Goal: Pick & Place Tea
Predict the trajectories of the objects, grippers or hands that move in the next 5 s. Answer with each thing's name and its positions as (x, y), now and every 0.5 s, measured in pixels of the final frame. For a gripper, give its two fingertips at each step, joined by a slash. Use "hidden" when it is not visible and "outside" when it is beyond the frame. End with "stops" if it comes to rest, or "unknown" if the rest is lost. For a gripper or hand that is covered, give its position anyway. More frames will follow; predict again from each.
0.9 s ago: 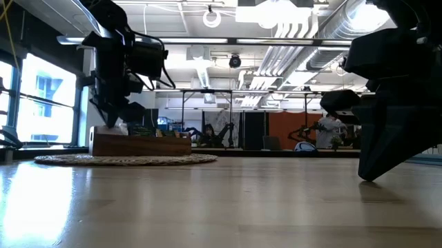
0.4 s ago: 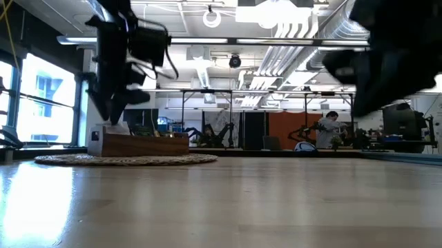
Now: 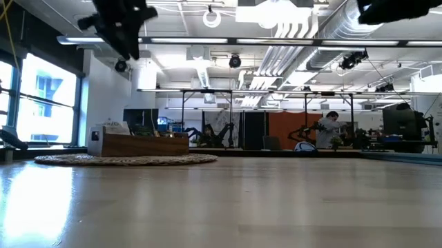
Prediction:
robot's left gripper: (131, 62)/(139, 62) (123, 47)/(129, 42) outside outside (115, 24)/(108, 13) (108, 19)/(102, 12) (107, 59)/(101, 52) (106, 60)/(100, 53) (106, 60)/(100, 54) (106, 57)/(101, 50) (106, 57)/(101, 50)
robot's right gripper: (360, 24)/(359, 24) outside (374, 9)/(374, 9) (368, 23)/(368, 23) (373, 23)/(372, 24) (375, 23)/(374, 24) (386, 30)/(385, 31) stops

